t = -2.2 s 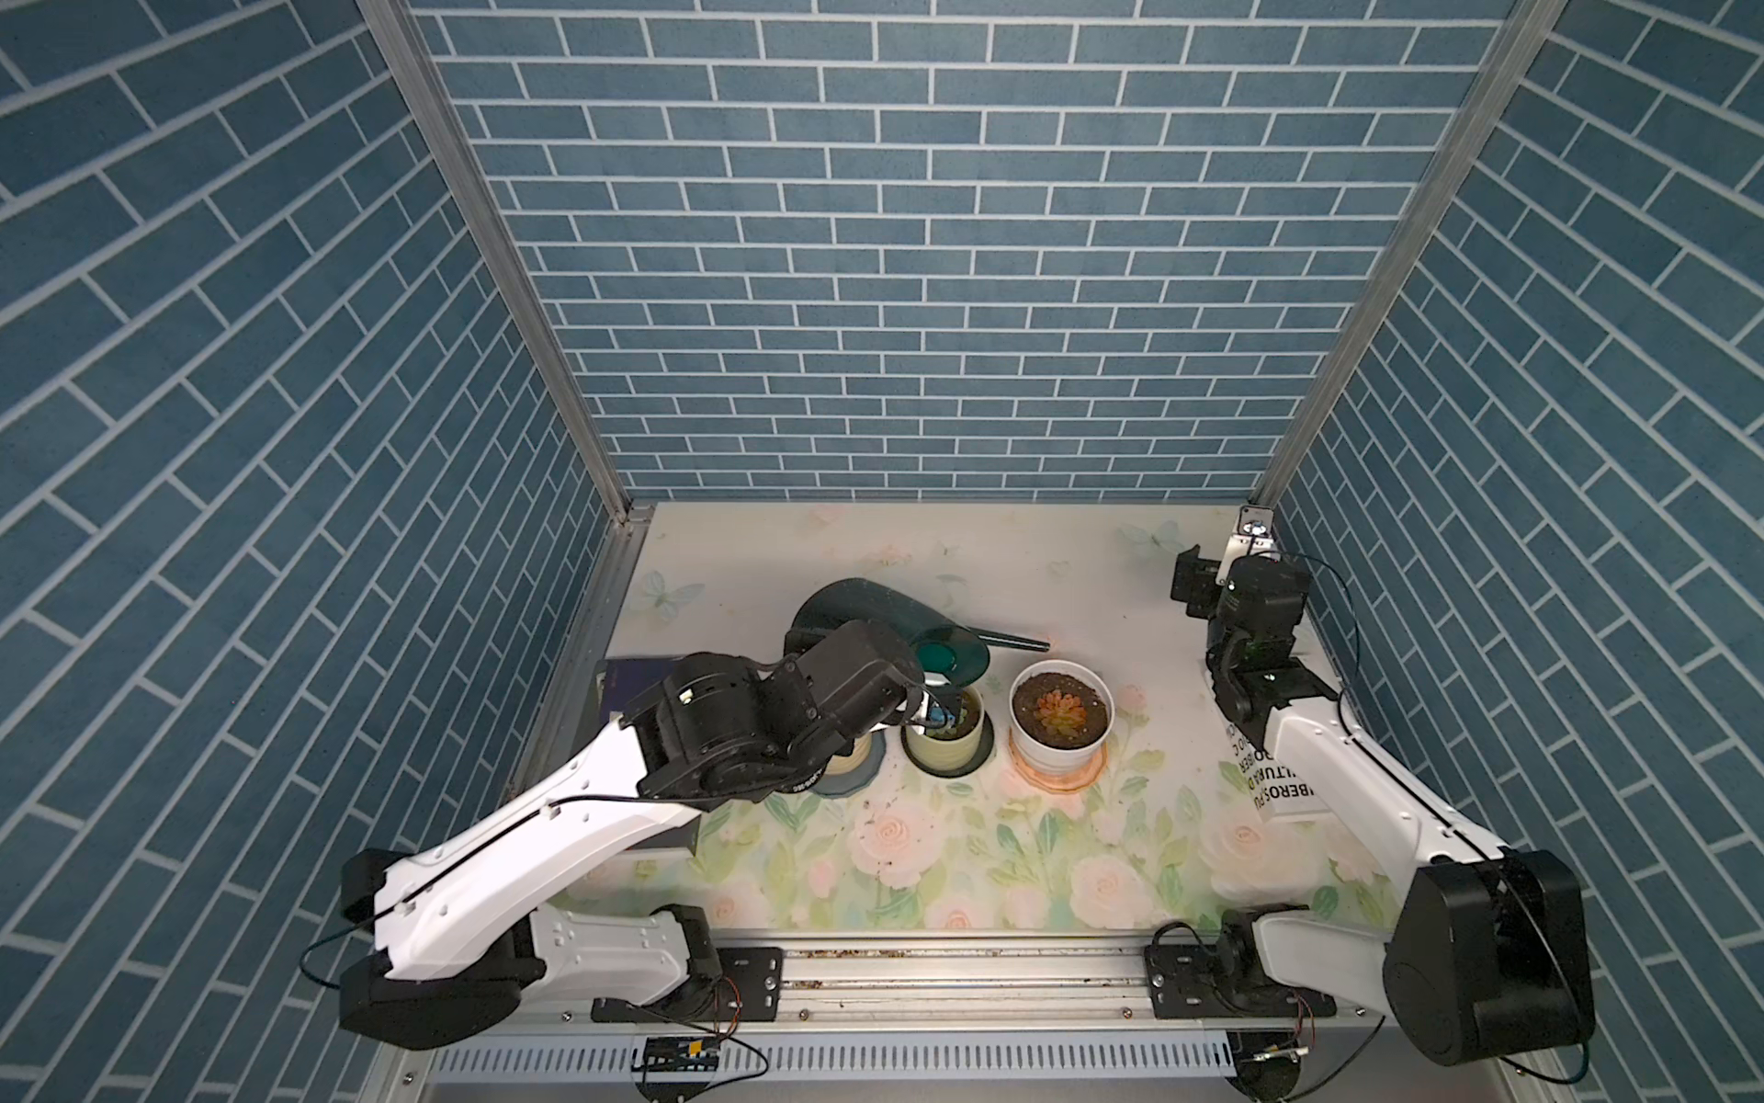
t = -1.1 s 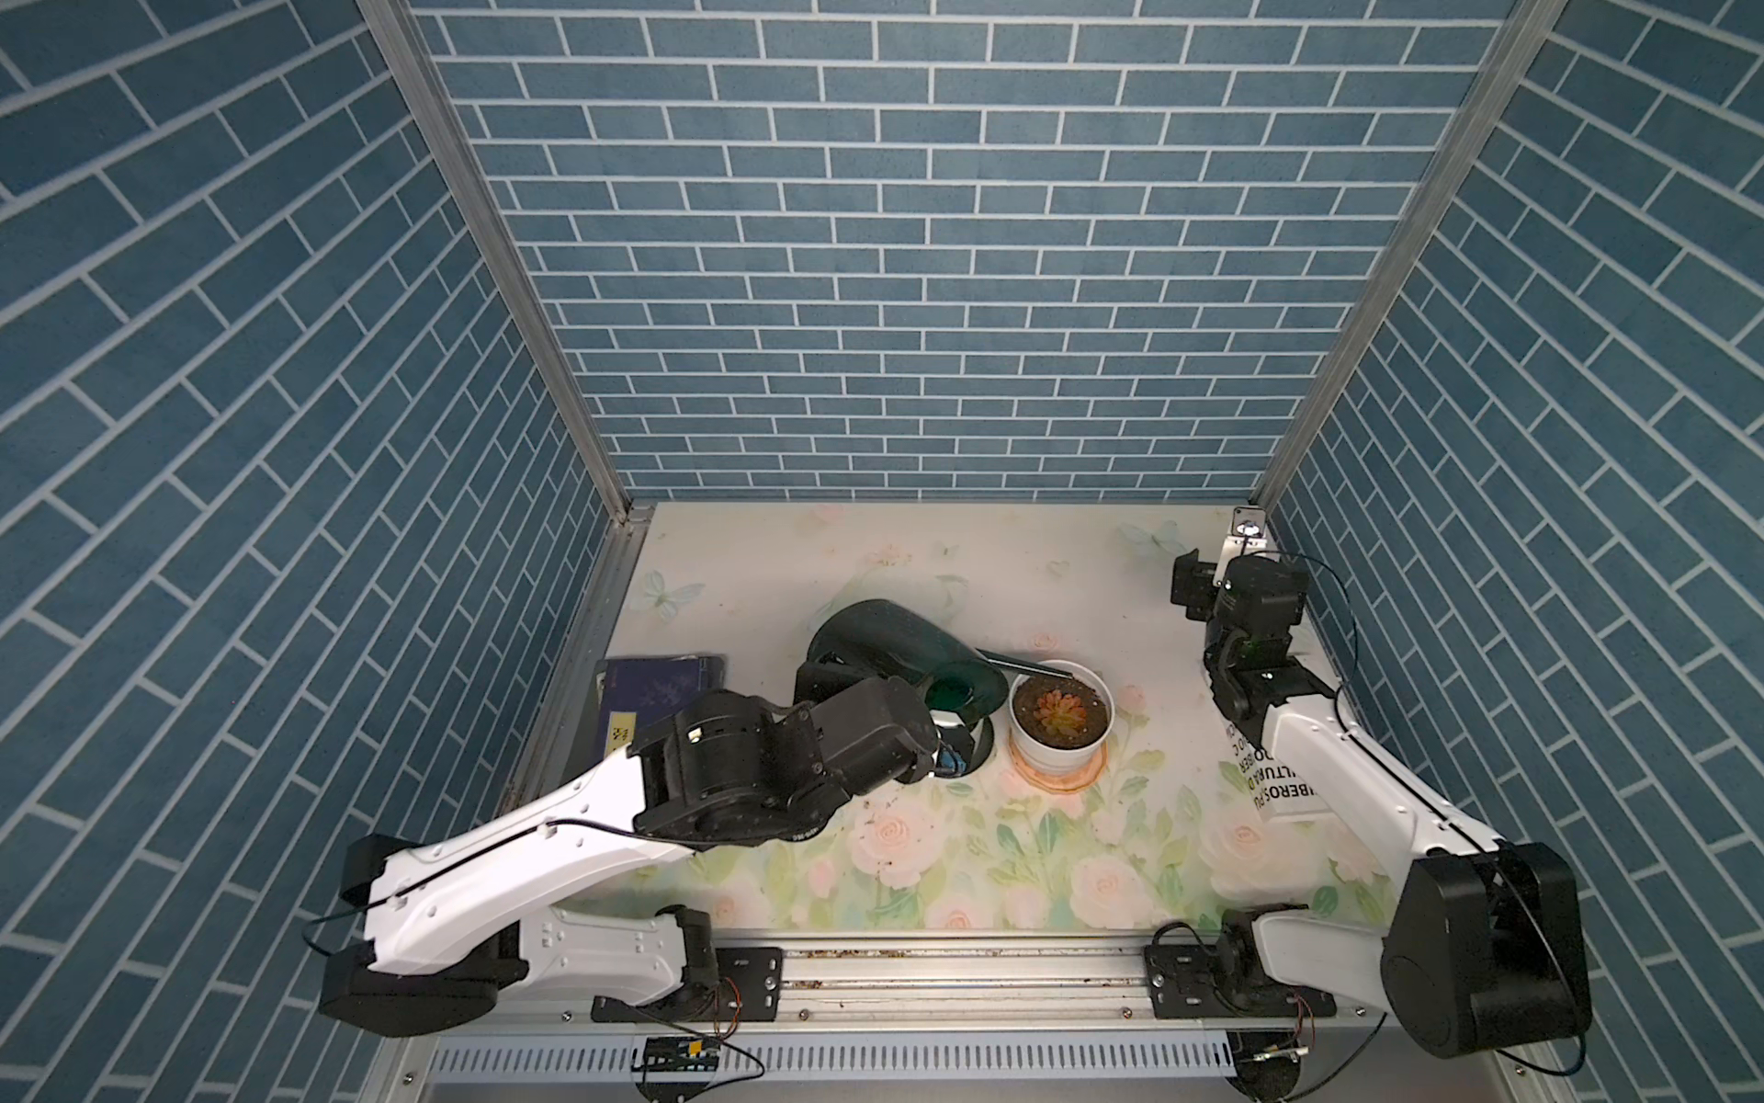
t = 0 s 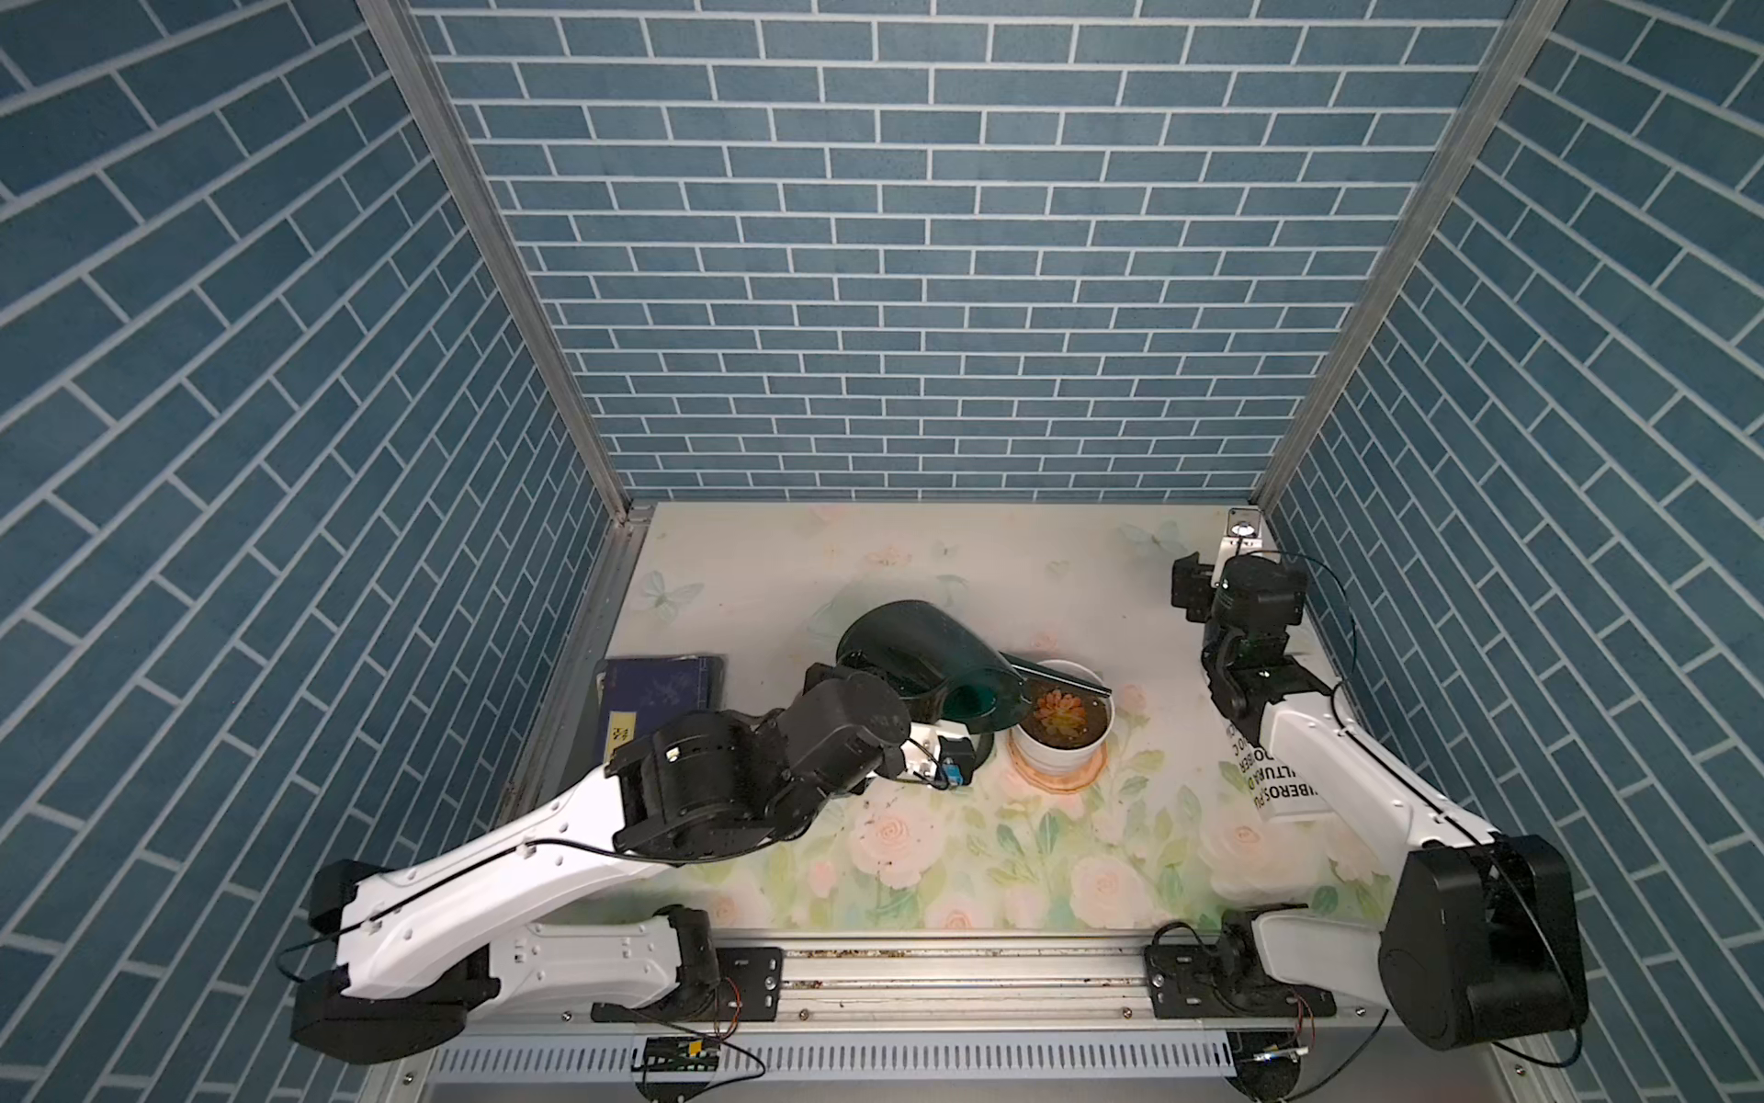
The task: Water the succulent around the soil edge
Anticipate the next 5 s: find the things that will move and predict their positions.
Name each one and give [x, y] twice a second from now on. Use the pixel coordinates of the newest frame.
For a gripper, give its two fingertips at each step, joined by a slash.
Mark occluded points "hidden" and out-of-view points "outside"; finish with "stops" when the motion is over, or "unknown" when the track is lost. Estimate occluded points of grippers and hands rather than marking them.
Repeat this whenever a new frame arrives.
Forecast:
dark green watering can: [934, 667] [885, 670] [905, 660] [917, 681] [901, 692] [886, 672] [902, 676] [915, 695] [907, 690] [907, 662] [921, 675]
robot's left gripper: [879, 673]/[875, 696] [833, 682]/[830, 705] [839, 670]/[836, 692] [870, 692]/[866, 715] [841, 706]/[837, 729] [827, 687]/[824, 709] [856, 691]/[852, 712] [870, 712]/[864, 734] [856, 705]/[851, 727] [858, 687]/[853, 707] [878, 691]/[872, 711]

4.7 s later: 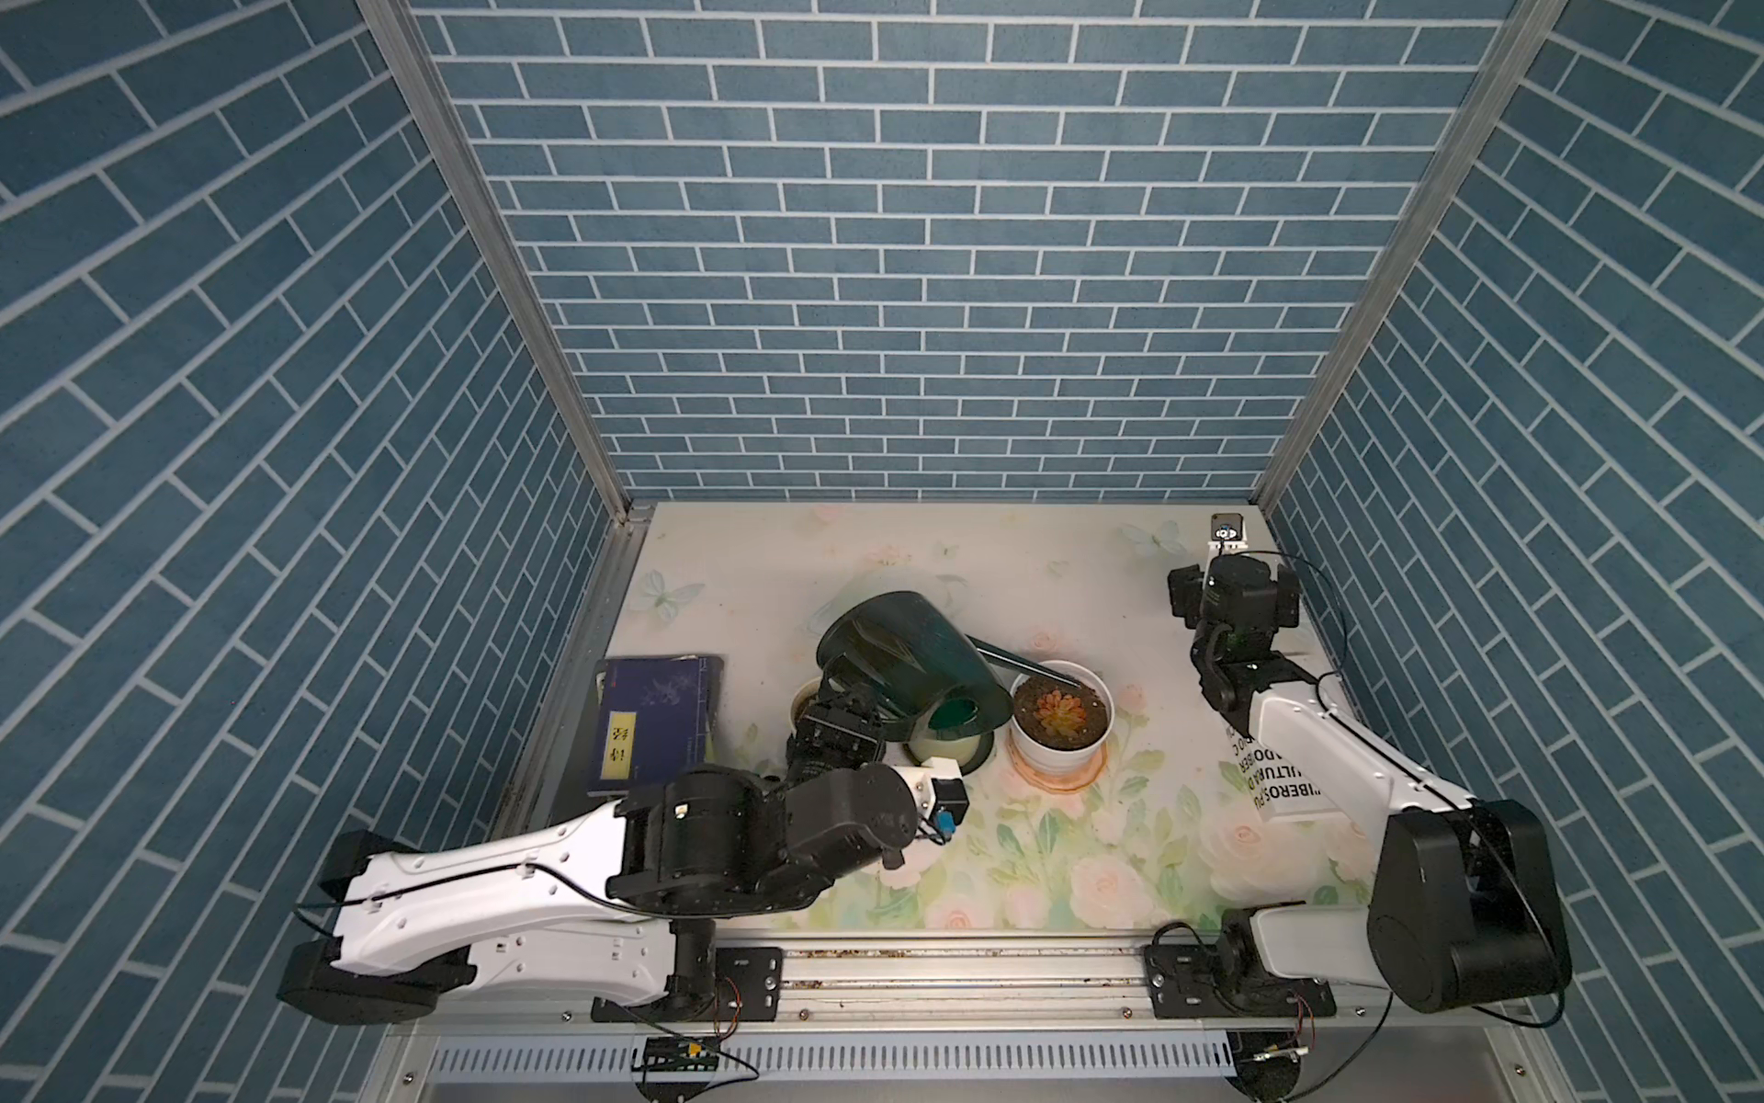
dark green watering can: [918, 665] [923, 681] [904, 654] [886, 727] [867, 801] [871, 819] [931, 697] [936, 569] [884, 512] [849, 527] [791, 535]
robot's left gripper: [868, 688]/[862, 708] [876, 693]/[869, 713] [853, 674]/[848, 694] [876, 673]/[871, 693] [865, 682]/[861, 699] [847, 667]/[846, 675] [854, 582]/[859, 589] [803, 508]/[812, 511] [754, 504]/[763, 503] [744, 541]/[751, 539] [707, 574]/[712, 571]

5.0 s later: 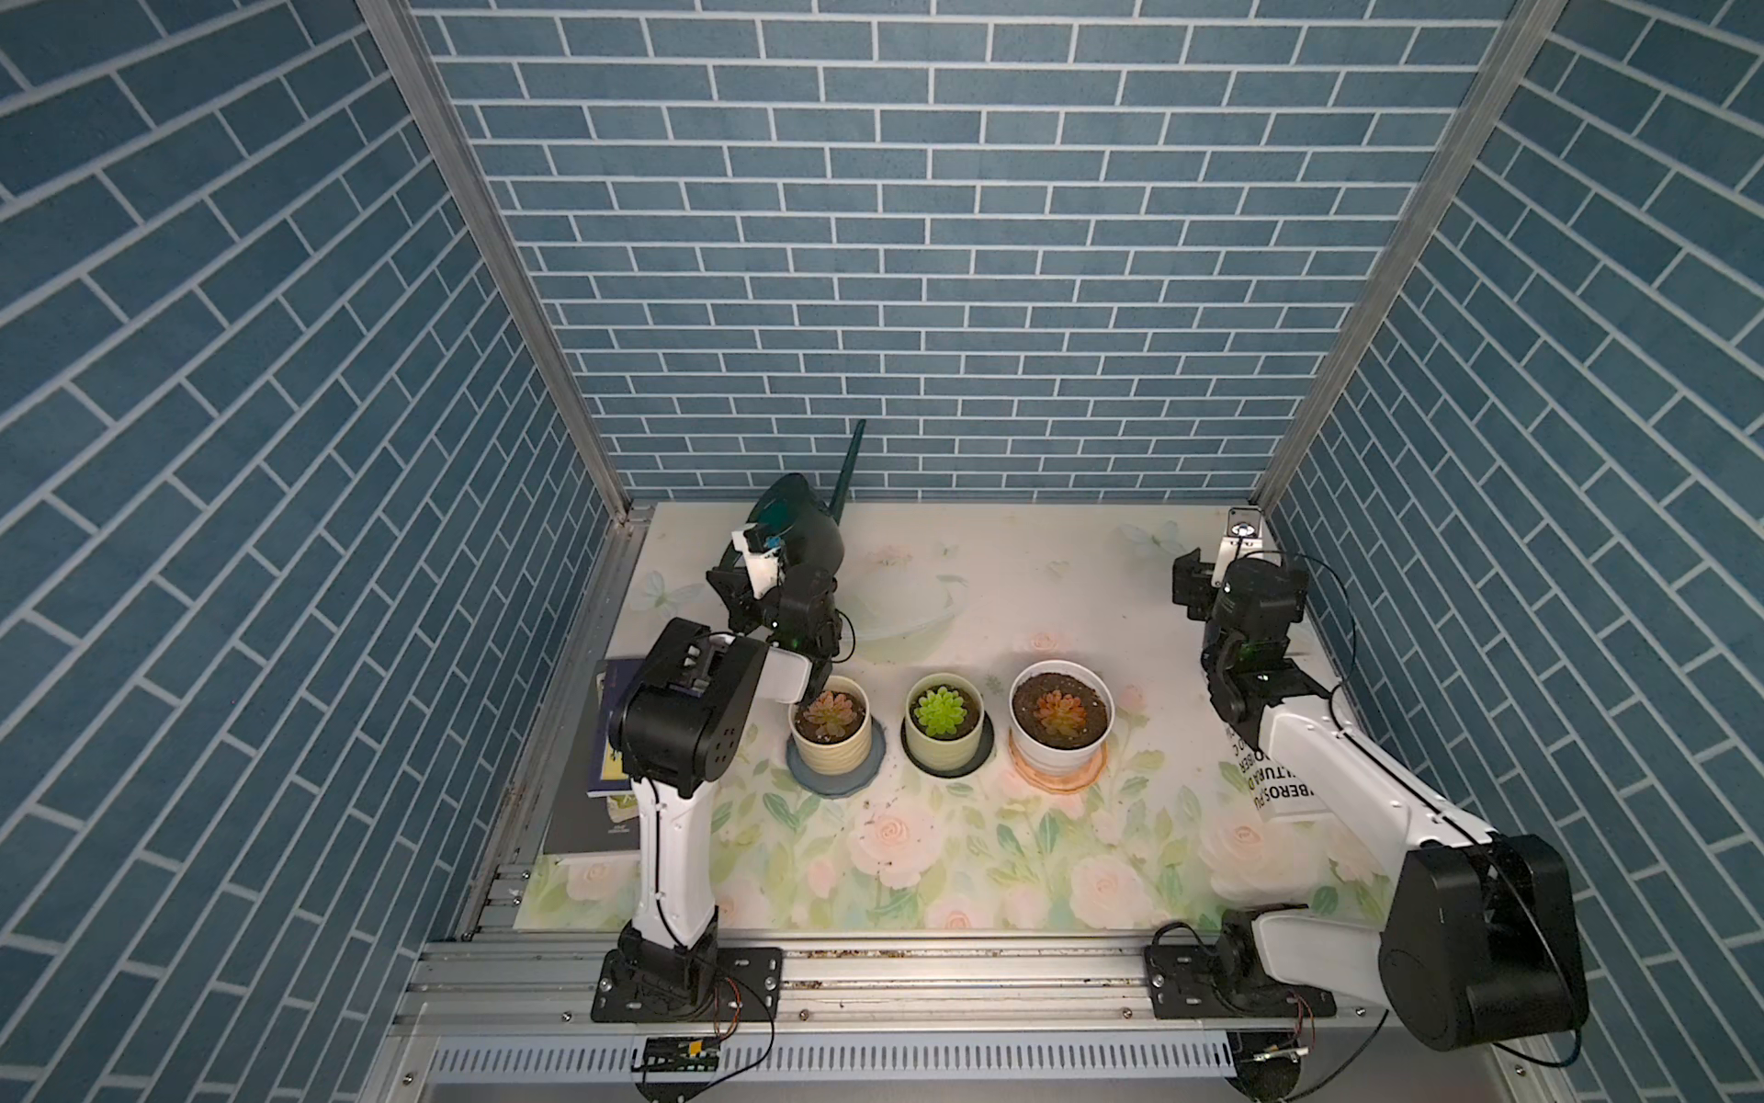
dark green watering can: [791, 535] [755, 543] [741, 565] stops
robot's left gripper: [706, 574]/[712, 571] [690, 595]/[693, 591] [688, 600]/[706, 582] [675, 580]/[728, 538] [622, 625]/[698, 598] [642, 641]/[713, 623] [669, 656]/[739, 647] stops
robot's right gripper: [1200, 552]/[1282, 559] [1199, 552]/[1280, 558] [1199, 552]/[1280, 558] [1199, 552]/[1280, 558] [1197, 576]/[1275, 583] [1210, 621]/[1283, 634] [1210, 614]/[1286, 633] [1199, 606]/[1275, 622] [1220, 609]/[1296, 623] [1217, 624]/[1294, 640] [1213, 647]/[1286, 671]

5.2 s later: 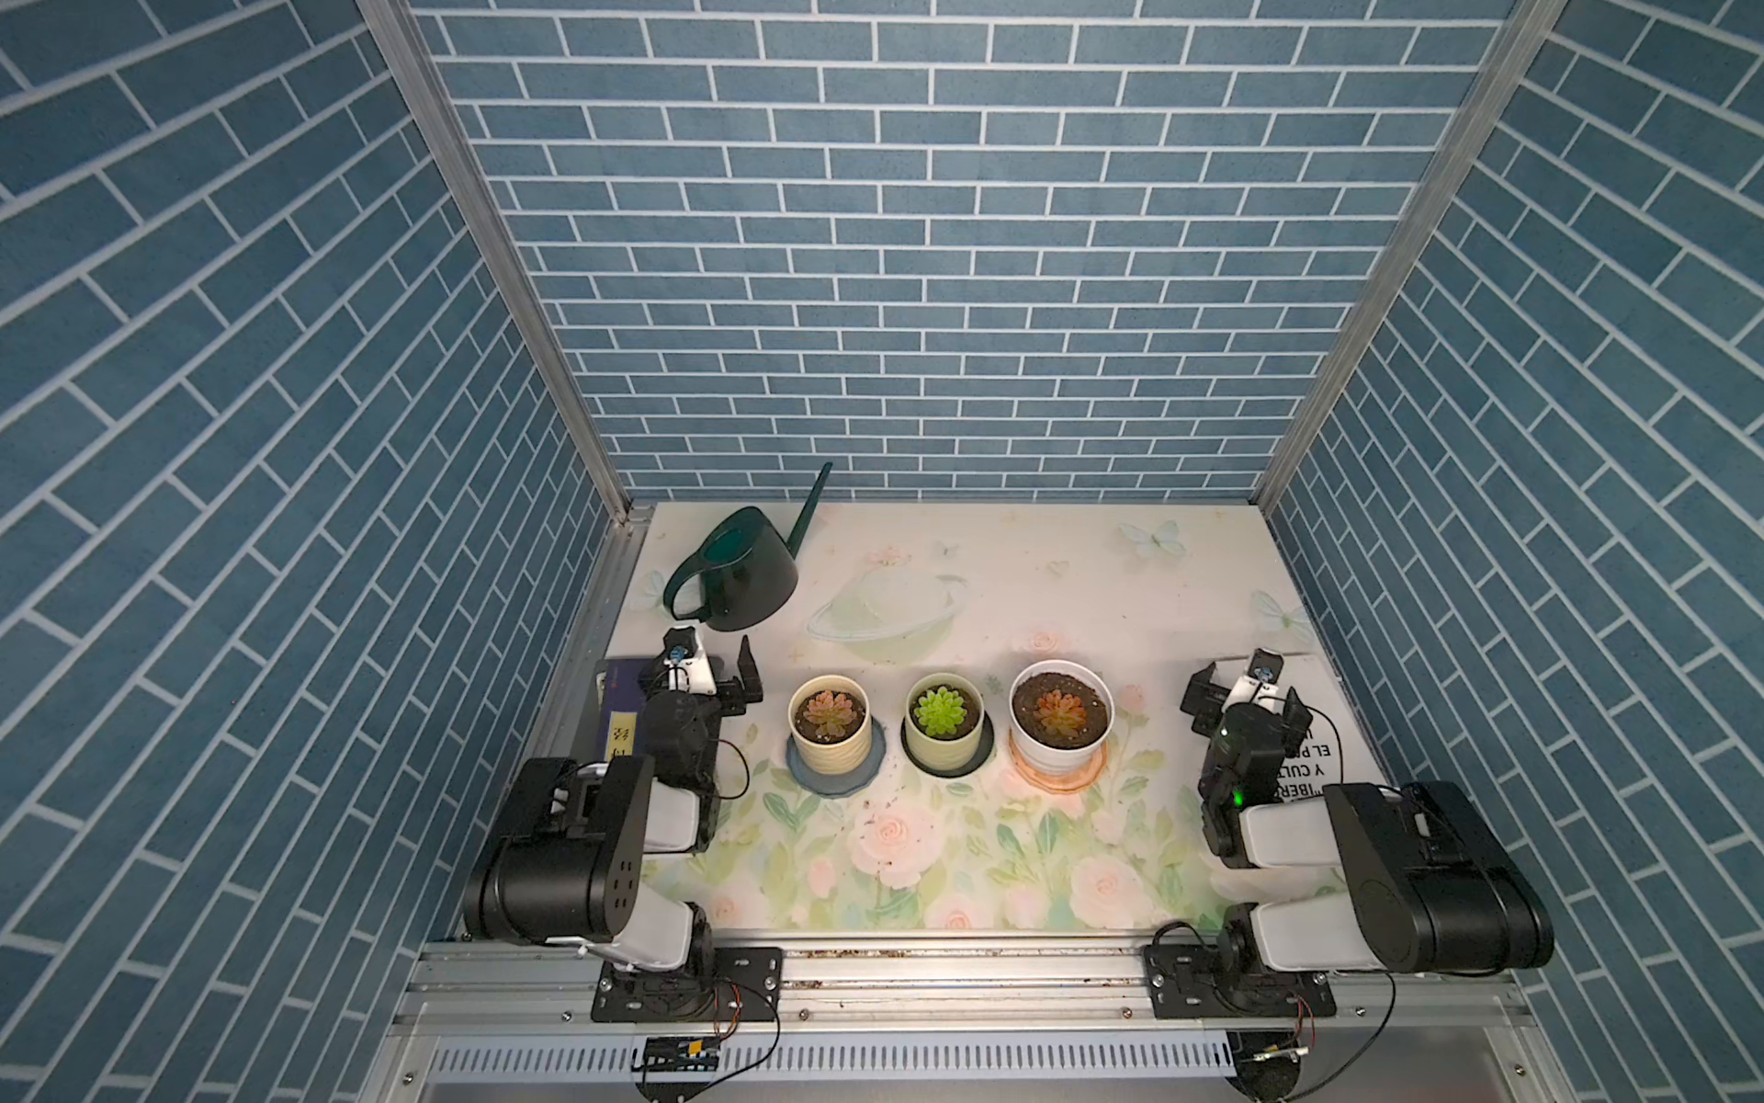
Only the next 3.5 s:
robot's right gripper: [1214, 667]/[1288, 692] [1174, 641]/[1248, 650] [1161, 643]/[1232, 644] stops

